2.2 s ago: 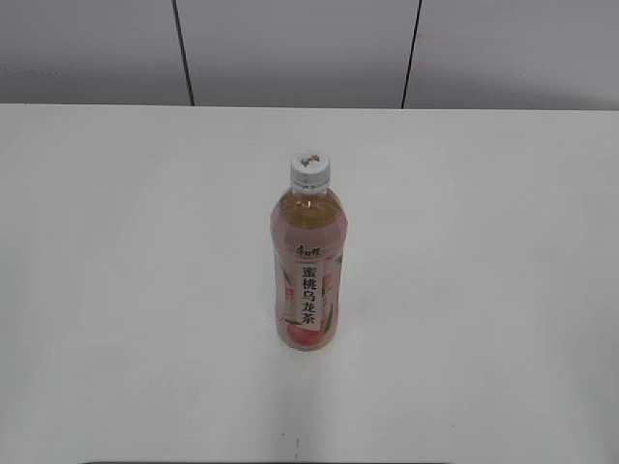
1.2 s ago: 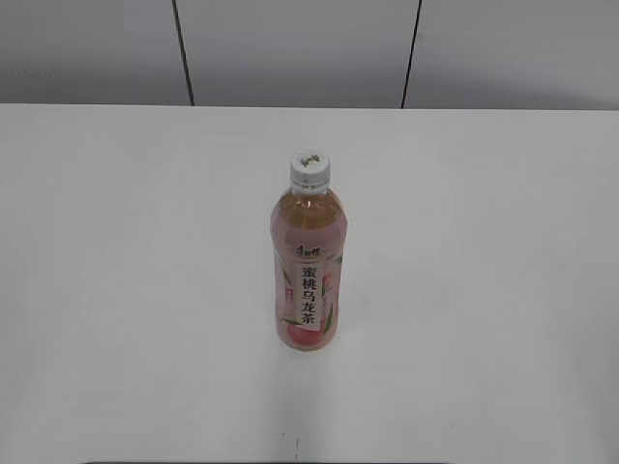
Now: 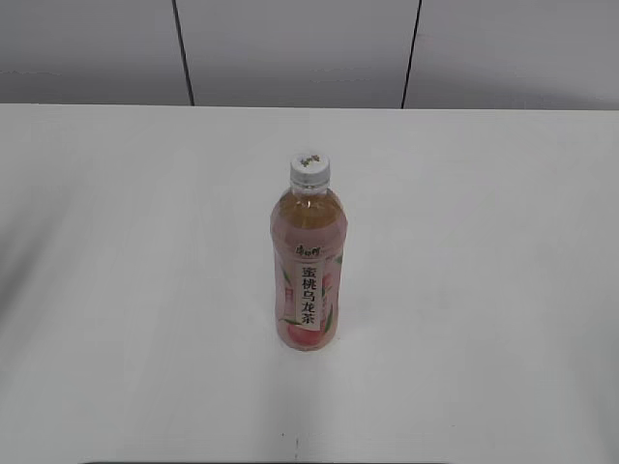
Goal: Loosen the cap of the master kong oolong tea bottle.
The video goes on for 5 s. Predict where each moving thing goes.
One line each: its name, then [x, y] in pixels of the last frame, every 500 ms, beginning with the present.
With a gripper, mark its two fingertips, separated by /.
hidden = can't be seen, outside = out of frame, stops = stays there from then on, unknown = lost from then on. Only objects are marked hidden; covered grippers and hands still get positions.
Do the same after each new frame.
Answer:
robot's left gripper: outside outside [91, 132]/[132, 145] [134, 169]/[173, 202] [145, 167]/[178, 203] [168, 204]/[196, 245] [236, 252]/[261, 295] [278, 212]/[307, 256] [285, 235]/[314, 274] [302, 218]/[329, 258] [321, 204]/[349, 244]

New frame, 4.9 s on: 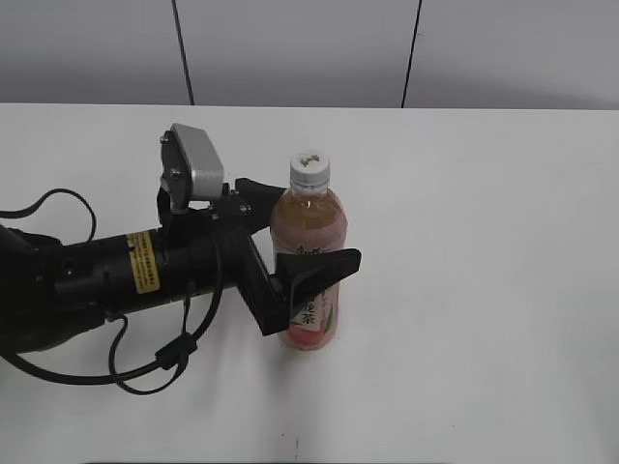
robot's left gripper: [323, 208]/[351, 250] [323, 207]/[346, 238] stops
robot's right gripper: outside outside outside outside outside outside [481, 47]/[516, 31] [334, 134]/[367, 111] [311, 145]/[350, 131] [296, 142]/[342, 138] [284, 173]/[329, 162]

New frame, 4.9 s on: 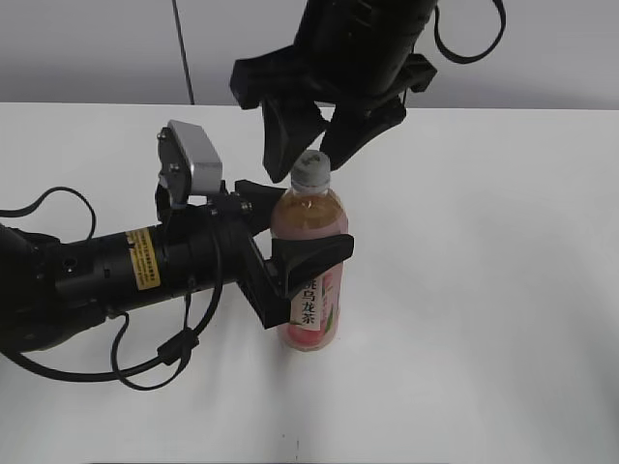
robot's right gripper: [279, 172]/[325, 162] [291, 171]/[322, 164] [293, 173]/[320, 163] [304, 177]/[316, 156] [314, 179]/[305, 153] [322, 178]/[297, 155] [326, 173]/[293, 160] [323, 177]/[290, 158] [327, 193]/[282, 144] [284, 147]/[291, 94] [267, 111]/[325, 91]

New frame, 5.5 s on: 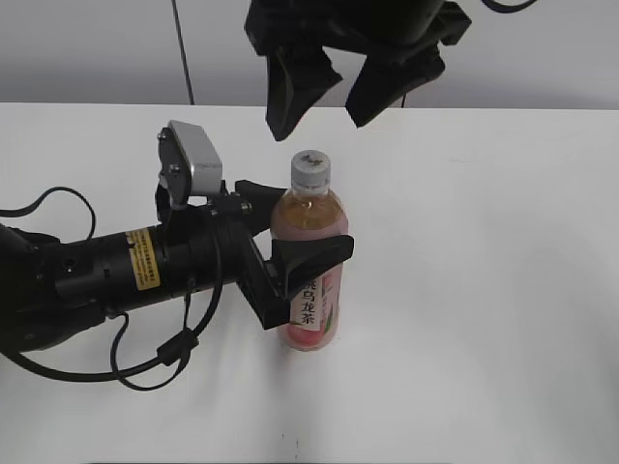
robot's right gripper: [285, 132]/[350, 120] [286, 166]/[347, 154] [286, 181]/[340, 168] [285, 162]/[325, 154] [281, 170]/[325, 160] [279, 173]/[324, 163] [287, 170]/[325, 161] [294, 170]/[321, 161] [298, 173]/[318, 158] [305, 176]/[310, 152] [312, 177]/[302, 151]

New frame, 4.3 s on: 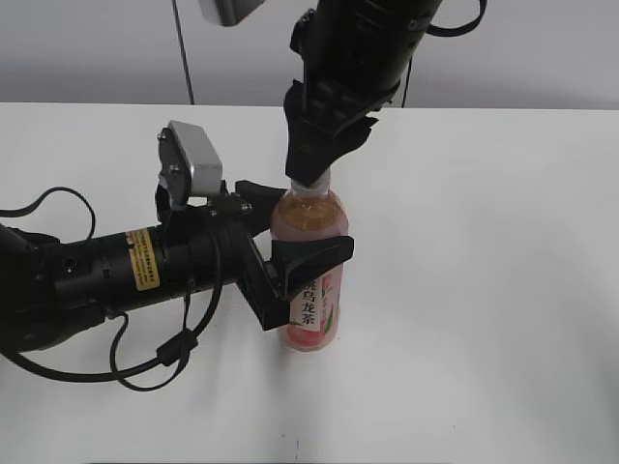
robot's right gripper: [302, 175]/[312, 154] [309, 177]/[305, 151] [318, 177]/[297, 152] [322, 173]/[292, 155] [321, 164]/[301, 158] [322, 164]/[304, 157] [335, 171]/[306, 141] [318, 170]/[304, 113] [286, 164]/[312, 124] [288, 154]/[330, 128] [291, 174]/[332, 150]

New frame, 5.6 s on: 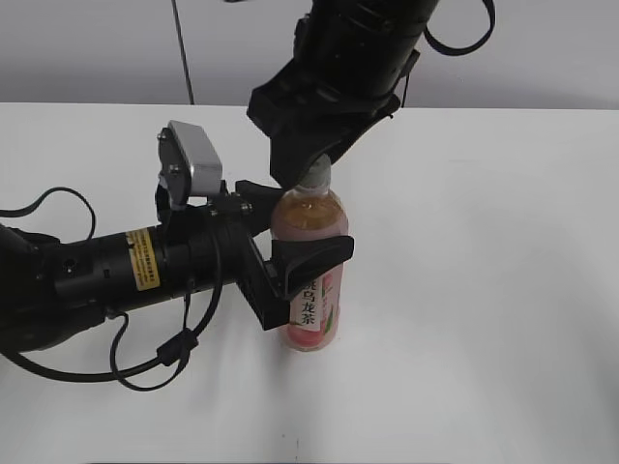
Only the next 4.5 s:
white bottle cap: [310, 166] [311, 166] [311, 166] [311, 165] [311, 165] [311, 164] [311, 164] [316, 154] [325, 139] [344, 121]
robot's right gripper: [286, 178]/[319, 158] [301, 175]/[319, 157] [310, 179]/[310, 153] [319, 179]/[301, 153] [324, 178]/[297, 155] [328, 174]/[296, 156] [330, 171]/[296, 158] [330, 167]/[296, 155] [334, 154]/[300, 142] [349, 134]/[320, 113]

